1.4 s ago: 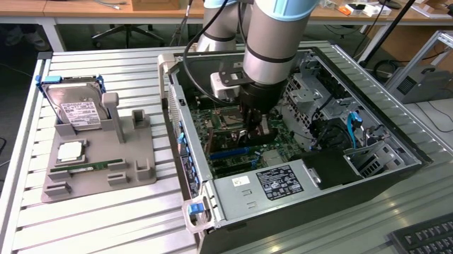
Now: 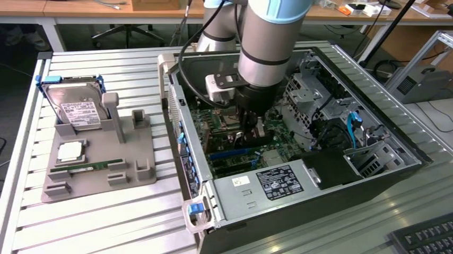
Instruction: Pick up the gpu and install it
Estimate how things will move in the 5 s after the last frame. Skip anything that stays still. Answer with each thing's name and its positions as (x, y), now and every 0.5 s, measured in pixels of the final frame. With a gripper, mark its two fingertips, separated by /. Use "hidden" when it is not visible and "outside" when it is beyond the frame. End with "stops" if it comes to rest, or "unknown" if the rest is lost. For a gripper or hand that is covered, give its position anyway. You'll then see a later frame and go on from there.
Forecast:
gripper: (243, 134)/(245, 140) (242, 135)/(244, 141) (240, 135)/(242, 141) (239, 135)/(241, 142) (239, 136)/(241, 142) (238, 136)/(240, 142) (238, 136)/(240, 142) (237, 136)/(239, 142) stops

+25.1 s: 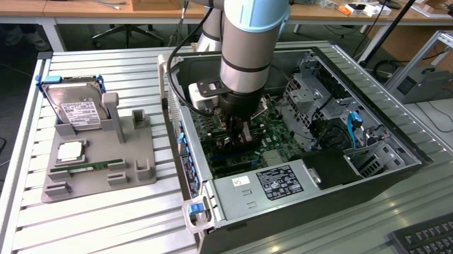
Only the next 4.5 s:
gripper: (230, 139)/(232, 145) (229, 136)/(234, 147) (229, 136)/(234, 147) (230, 133)/(234, 144) (230, 130)/(235, 141) (232, 126)/(237, 138) (236, 128)/(239, 134) (248, 129)/(248, 129) (255, 128)/(256, 128) (255, 128)/(256, 128)

